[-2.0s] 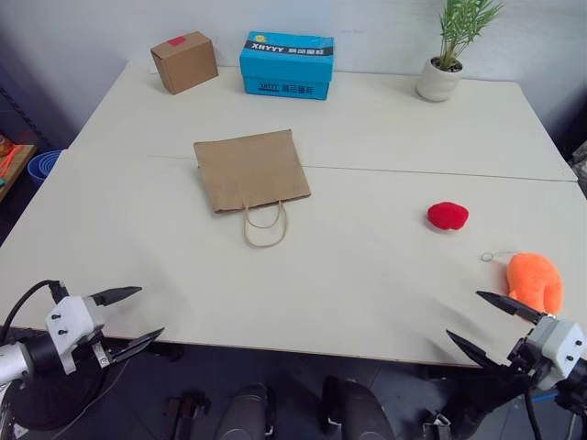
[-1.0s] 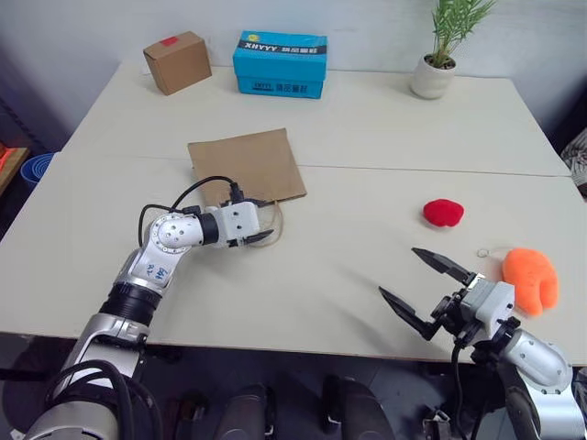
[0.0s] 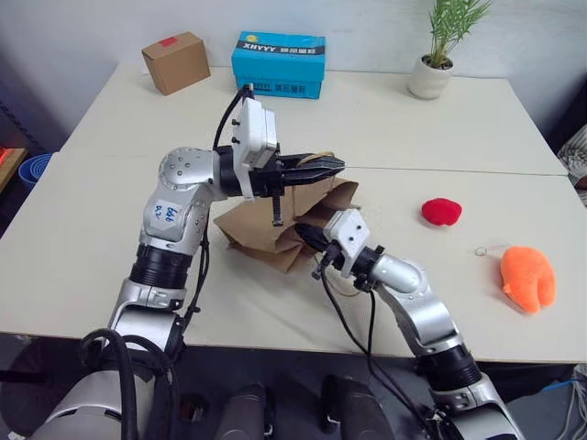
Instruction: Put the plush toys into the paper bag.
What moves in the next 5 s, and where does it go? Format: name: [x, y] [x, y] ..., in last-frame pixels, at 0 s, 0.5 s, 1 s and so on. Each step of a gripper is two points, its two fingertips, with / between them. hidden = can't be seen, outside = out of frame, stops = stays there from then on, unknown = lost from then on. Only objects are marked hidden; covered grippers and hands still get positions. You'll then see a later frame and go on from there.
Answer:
brown paper bag: [284, 218] [284, 223] [284, 225] [299, 229] [293, 234] [303, 236] [298, 236] [292, 228] [286, 227] [279, 226] [287, 226]
orange plush toy: [527, 278] [526, 277] [526, 277] [535, 284] [520, 272] [526, 278] [422, 263] [311, 234] [303, 235] [294, 236] [302, 237]
red plush toy: [441, 212] [439, 211] [439, 211] [448, 214] [433, 209] [446, 214] [441, 213] [447, 213] [439, 209] [431, 206] [434, 209]
left gripper: [344, 163]/[345, 166] [343, 90]/[344, 94] [349, 109]/[349, 114] [351, 148]/[352, 152] [359, 151]/[360, 156] [355, 158]/[356, 162] [348, 161]/[349, 166] [362, 164]/[363, 169] [351, 148]/[353, 153] [340, 133]/[342, 137] [337, 126]/[339, 130]
right gripper: [296, 224]/[294, 226] [301, 247]/[298, 250] [303, 251]/[300, 255] [411, 236]/[378, 270] [574, 316]/[517, 329] [520, 280]/[519, 287] [435, 259]/[430, 267] [319, 225]/[315, 232] [391, 231]/[371, 244] [462, 237]/[428, 256] [453, 215]/[430, 229]

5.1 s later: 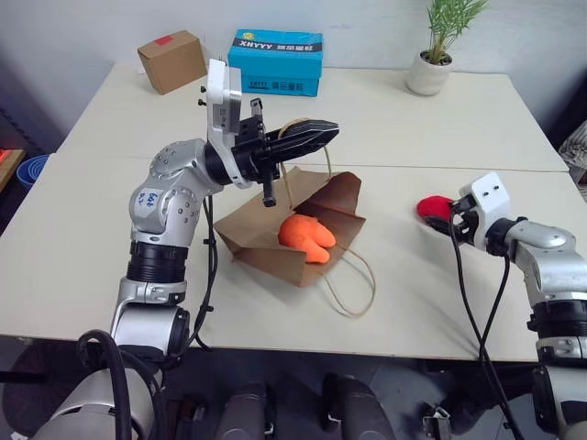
brown paper bag: [290, 226] [286, 227] [289, 229] [277, 228] [272, 227] [275, 227] [299, 219] [335, 213] [328, 209] [323, 208] [322, 208]
orange plush toy: [305, 237] [303, 237] [306, 241] [303, 236] [293, 237] [290, 236] [302, 231] [332, 218] [330, 215] [326, 212] [324, 213]
red plush toy: [436, 210] [399, 218] [316, 215] [310, 214] [310, 216] [314, 216] [328, 202] [346, 204] [344, 204] [339, 201] [337, 202]
left gripper: [338, 126]/[339, 130] [329, 130]/[331, 135] [343, 150]/[345, 155] [339, 147]/[341, 152] [328, 144]/[330, 149] [325, 142]/[327, 148] [320, 129]/[322, 134] [316, 121]/[318, 134] [273, 146]/[275, 185] [258, 172]/[260, 197] [226, 208]/[232, 247]
right gripper: [440, 206]/[424, 218] [408, 214]/[405, 223] [327, 212]/[322, 218] [314, 211]/[297, 225] [327, 231]/[314, 248] [337, 247]/[331, 256] [371, 210]/[369, 213] [404, 186]/[400, 191] [436, 200]/[430, 216] [453, 198]/[442, 223] [456, 232]/[432, 272]

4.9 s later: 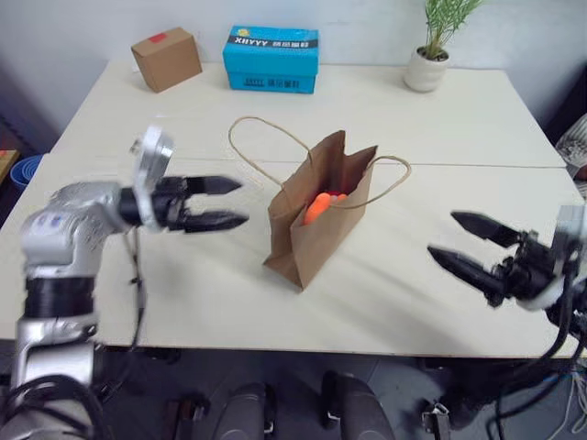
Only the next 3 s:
brown paper bag: [320, 208] [325, 209] [329, 211] [338, 214] [344, 243] [336, 242] [328, 235]
orange plush toy: [323, 213] [325, 213] [325, 213] hidden hidden [328, 244] [321, 236]
red plush toy: [336, 202] [338, 202] [339, 202] hidden hidden [353, 240] [344, 231]
left gripper: [242, 184]/[249, 218] [256, 211]/[272, 247] [293, 215]/[322, 247] [312, 227]/[322, 234] [304, 234]/[310, 241] [256, 230]/[261, 250] [194, 224]/[199, 258]
right gripper: [450, 214]/[427, 247] [449, 232]/[424, 274] [440, 232]/[415, 277] [437, 230]/[410, 276] [481, 248]/[448, 295] [491, 245]/[465, 295] [487, 227]/[471, 281]

